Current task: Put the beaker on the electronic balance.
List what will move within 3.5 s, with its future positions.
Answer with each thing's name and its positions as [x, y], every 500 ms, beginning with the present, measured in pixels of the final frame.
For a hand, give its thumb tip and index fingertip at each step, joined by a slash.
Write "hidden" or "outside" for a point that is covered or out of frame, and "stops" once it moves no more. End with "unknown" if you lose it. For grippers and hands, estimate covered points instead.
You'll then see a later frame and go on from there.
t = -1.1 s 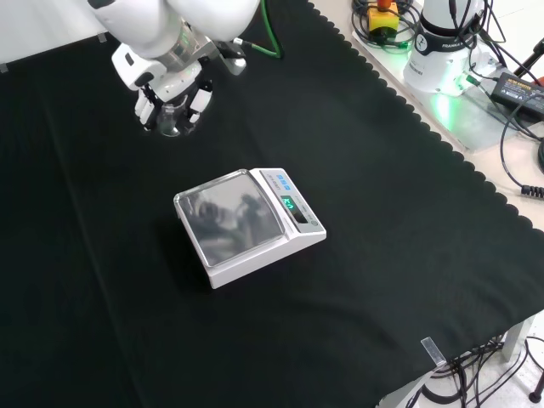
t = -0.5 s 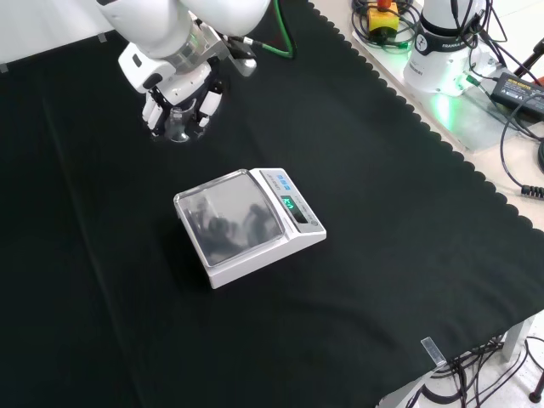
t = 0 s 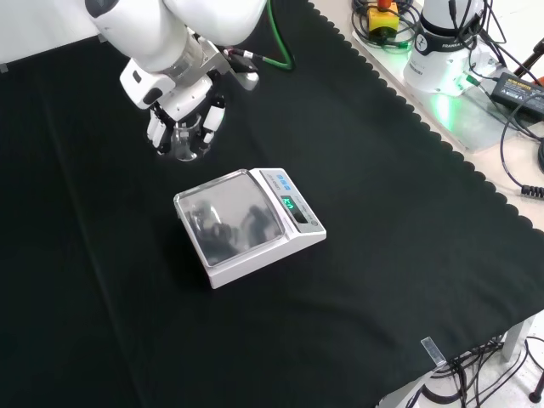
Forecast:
clear glass beaker: [186, 139] [193, 154] [207, 170] [220, 187] [234, 203] [239, 201] [242, 211] [242, 211]
white robot hand: [198, 148]/[164, 150] [205, 161]/[171, 164] [219, 176]/[186, 182] [233, 191]/[201, 201] [247, 206]/[216, 219] [252, 196]/[224, 212] [260, 203]/[220, 222] [273, 214]/[210, 233]

